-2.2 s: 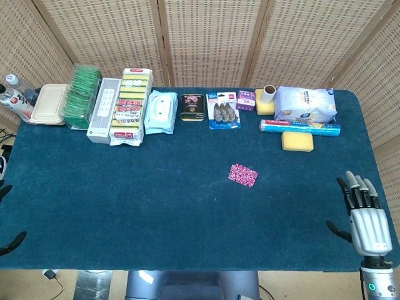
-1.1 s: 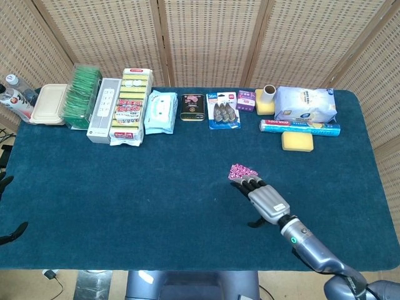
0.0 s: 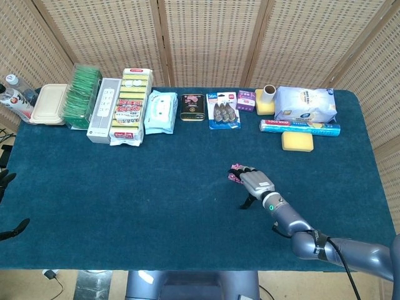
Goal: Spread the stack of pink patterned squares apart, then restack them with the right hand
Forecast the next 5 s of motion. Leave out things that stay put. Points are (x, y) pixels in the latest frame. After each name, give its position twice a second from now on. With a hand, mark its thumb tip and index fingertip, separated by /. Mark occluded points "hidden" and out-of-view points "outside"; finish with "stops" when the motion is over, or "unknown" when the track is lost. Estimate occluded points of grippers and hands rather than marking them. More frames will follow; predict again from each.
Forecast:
pink patterned square: (242, 176) (242, 182) (244, 193) (244, 196) (244, 197) (245, 202) (244, 208) stops
pink patterned square: (243, 176) (243, 176) (242, 178) (242, 178) (242, 178) (242, 178) (242, 178) (242, 178) (239, 179) (229, 183) (219, 188)
right robot hand: (241, 208)/(229, 171) (243, 217)/(231, 181) (249, 236)/(232, 197) (250, 235)/(234, 197) (249, 225)/(236, 189) (250, 232)/(236, 195) (245, 224)/(231, 186) (241, 212)/(231, 177) (233, 212)/(224, 179) (223, 217)/(213, 183) (214, 222)/(202, 187)

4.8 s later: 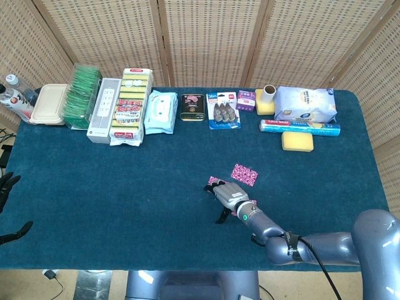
right robot hand: (216, 223)/(204, 188) (212, 221)/(198, 184) (234, 215)/(223, 177) (240, 217)/(234, 188) (243, 219)/(238, 191) (242, 219)/(238, 192) (241, 218)/(239, 194) (242, 216)/(240, 196) (242, 215)/(241, 195) (242, 216)/(241, 196) (240, 211)/(241, 191)

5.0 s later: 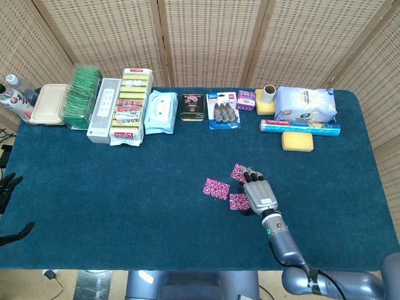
pink patterned square: (242, 201) (236, 189) (241, 177) (244, 174) (244, 175) (244, 175) (244, 174) (244, 175) hidden (244, 175) (244, 175)
right robot hand: (240, 211)/(241, 191) (233, 197)/(235, 179) (239, 187)/(242, 167) (241, 181)/(246, 164) (243, 184)/(247, 166) (242, 183)/(246, 165) (242, 183)/(246, 164) (238, 186)/(240, 163) (223, 193)/(224, 167) (214, 200)/(217, 172) (215, 200)/(218, 174)

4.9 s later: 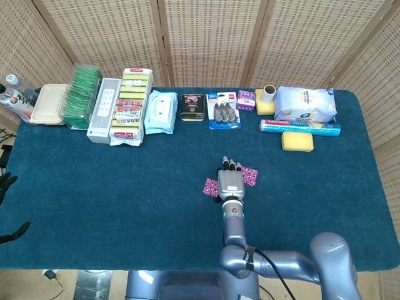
pink patterned square: (216, 189) (216, 189) (216, 189) (215, 189) (218, 187) (233, 179) (240, 178) (241, 176) stops
right robot hand: (215, 200)/(218, 174) (215, 200)/(219, 175) (215, 200)/(219, 177) (214, 200)/(218, 179) (217, 198)/(222, 177) (232, 190)/(236, 169) (238, 189)/(241, 167) (239, 187)/(242, 166) stops

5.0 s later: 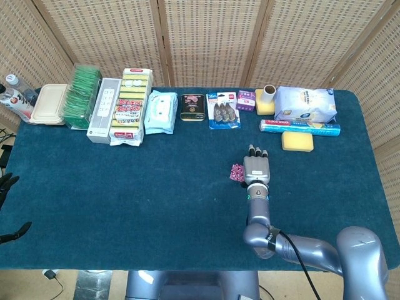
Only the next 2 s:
left robot hand: (31, 223)/(19, 177) (31, 222)/(19, 176) (30, 222)/(17, 176) (29, 226)/(16, 180) (31, 233)/(19, 187)
right robot hand: (241, 185)/(244, 164) (241, 186)/(244, 163) (237, 188)/(239, 156) (244, 185)/(238, 144) (305, 212)/(309, 169)

